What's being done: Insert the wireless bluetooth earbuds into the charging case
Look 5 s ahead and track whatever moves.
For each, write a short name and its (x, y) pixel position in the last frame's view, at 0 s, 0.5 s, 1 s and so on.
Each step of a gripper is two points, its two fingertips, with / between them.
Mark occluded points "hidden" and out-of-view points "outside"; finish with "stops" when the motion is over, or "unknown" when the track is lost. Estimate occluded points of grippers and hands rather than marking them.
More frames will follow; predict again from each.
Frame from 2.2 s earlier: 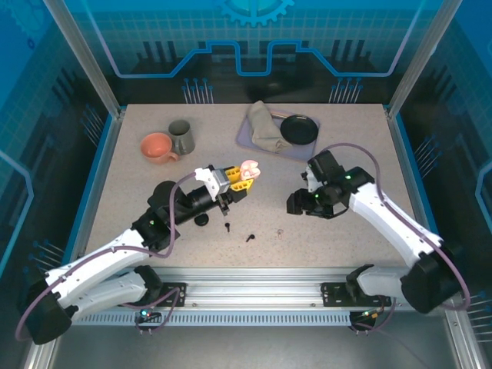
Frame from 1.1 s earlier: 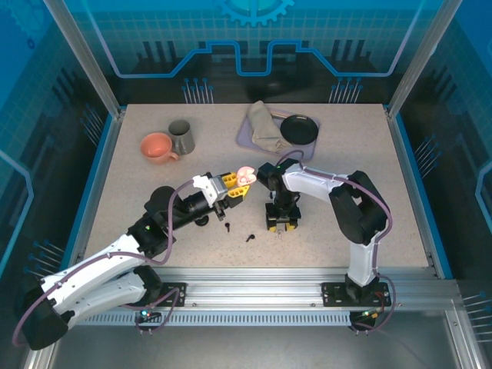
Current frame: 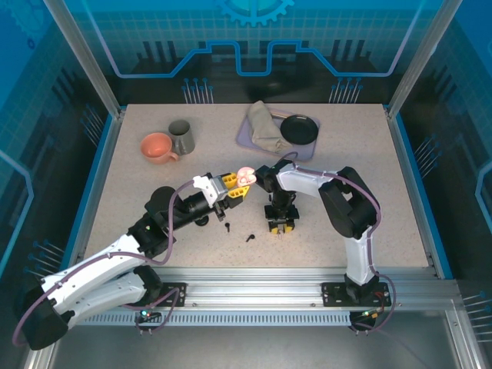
pink charging case: (245, 177) (245, 177) (245, 177) (246, 177) (249, 178) (254, 176) (261, 173) (265, 172) stops
pink earbud: (280, 233) (280, 233) (279, 233) (280, 233) (282, 225) (282, 212) hidden (278, 170) (271, 171) stops
robot's left gripper: (245, 180)/(248, 185) (245, 180)/(248, 185) (245, 180)/(248, 185) (245, 180)/(248, 185) (248, 181)/(251, 186) (253, 179)/(256, 185) (260, 175)/(263, 179) (265, 175)/(267, 181) stops
robot's right gripper: (277, 233)/(285, 232) (277, 233)/(284, 233) (277, 234)/(284, 233) (277, 233)/(283, 233) (281, 228)/(286, 227) (289, 191)/(294, 191) (290, 164)/(294, 163) (278, 167)/(282, 166) (274, 168)/(278, 167) stops

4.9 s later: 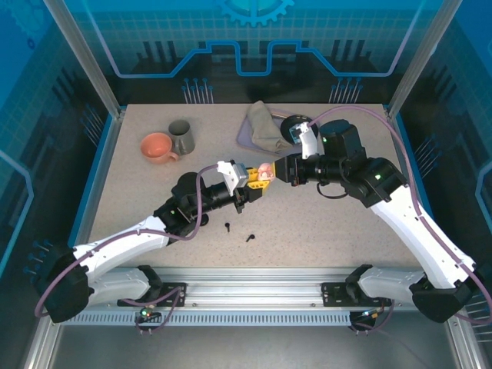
pink charging case: (266, 172) (266, 172) (266, 172) (266, 173) (266, 173) (267, 172) (266, 172) (266, 172) (267, 175) (268, 181) (269, 185)
robot's left gripper: (265, 176)/(268, 181) (266, 176)/(268, 181) (266, 176)/(268, 181) (266, 176)/(268, 181) (266, 177)/(269, 182) (266, 176)/(269, 181) (266, 176)/(269, 181) (266, 176)/(269, 181) (267, 175)/(269, 180) (265, 178)/(268, 184) (268, 184)/(270, 191)
robot's right gripper: (273, 167)/(277, 166) (272, 168)/(276, 167) (273, 168)/(277, 167) (271, 171)/(275, 171) (269, 173)/(276, 172) (281, 166)/(301, 161) (270, 167)/(281, 156) (264, 176)/(270, 167) (270, 178)/(276, 166) (288, 202)/(292, 175) (280, 204)/(280, 181)

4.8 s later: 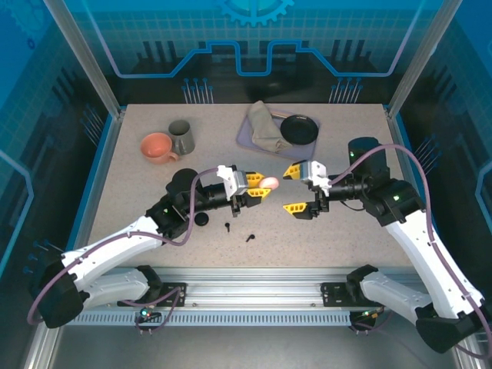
pink charging case: (268, 184) (270, 187) (270, 188) (271, 188) (271, 188) (273, 189) (275, 189) (273, 192) (270, 197) (273, 200) (275, 203)
robot's left gripper: (268, 182)/(269, 189) (269, 187)/(270, 193) (269, 186)/(271, 192) (270, 187)/(271, 194) (270, 188)/(272, 194) (270, 187)/(272, 197) (261, 178)/(269, 204) (229, 167)/(249, 195) (224, 167)/(246, 193) (225, 168)/(247, 193) (215, 165)/(240, 185)
robot's right gripper: (285, 206)/(285, 178) (278, 200)/(277, 181) (274, 196)/(274, 183) (276, 196)/(275, 185) (275, 195)/(273, 184) (275, 193)/(274, 186) (279, 189)/(280, 183) (275, 197)/(276, 193) (270, 196)/(271, 194) (271, 201)/(273, 199) (273, 202)/(279, 197)

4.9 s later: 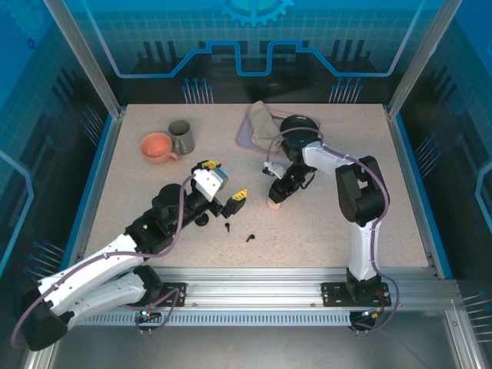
black charging case: (201, 219) (201, 219) (201, 219) (201, 219) (205, 217) (224, 205) (242, 195) (247, 193) stops
robot's left gripper: (221, 166)/(244, 189) (178, 176)/(204, 172) (181, 209)/(195, 195) (192, 218)/(203, 207) (197, 222)/(206, 214) (215, 208)/(222, 203) (237, 197)/(245, 193) (237, 193)/(250, 190) (202, 181)/(222, 171) (170, 184)/(190, 172) (151, 191)/(174, 177)
robot's right gripper: (272, 202)/(277, 198) (277, 187)/(284, 180) (277, 179)/(286, 165) (282, 183)/(292, 168) (283, 184)/(293, 170) (284, 185)/(294, 171) (285, 189)/(294, 174) (284, 193)/(293, 175) (266, 199)/(270, 173) (256, 199)/(256, 174) (251, 204)/(250, 181)

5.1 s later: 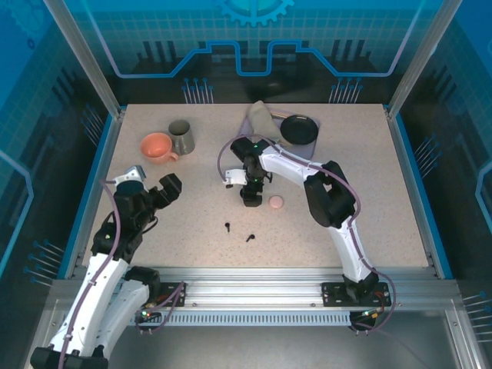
black charging case: (247, 193) (247, 193) (247, 193) (248, 192) (253, 190) (262, 186) (265, 185) (266, 185) (266, 185) (264, 182) (261, 178)
robot's left gripper: (151, 191)/(173, 178) (150, 193)/(173, 181) (149, 193)/(172, 180) (150, 193)/(173, 181) (169, 192)/(190, 183) (208, 183)/(220, 177) (246, 181)/(256, 181) (260, 185)/(269, 185) (263, 188)/(269, 188) (264, 188)/(267, 188) (259, 178)/(261, 180)
robot's right gripper: (250, 203)/(250, 181) (249, 202)/(249, 184) (248, 201)/(248, 186) (248, 199)/(247, 187) (254, 193)/(254, 181) (262, 192)/(264, 177) (265, 192)/(267, 176) (266, 193)/(268, 177) (265, 193)/(268, 177) (265, 194)/(268, 177) (271, 198)/(279, 164)

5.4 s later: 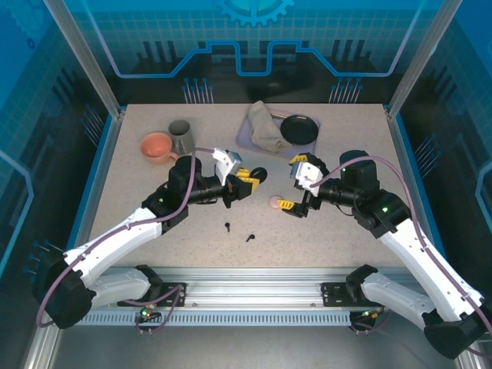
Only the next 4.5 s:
black charging case: (258, 175) (262, 185) (263, 191) stops
robot's left gripper: (255, 177)/(257, 181) (259, 189)/(261, 194) (260, 190)/(261, 196) (260, 192)/(261, 197) (260, 188)/(263, 201) (263, 193)/(264, 199) stops
robot's right gripper: (280, 199)/(290, 165) (278, 196)/(279, 173) (272, 202)/(270, 183) (268, 197)/(267, 187) (268, 196)/(267, 189) (268, 197)/(267, 189) (274, 203)/(273, 177) (272, 203)/(275, 168) (269, 200)/(272, 166) (269, 194)/(274, 160)

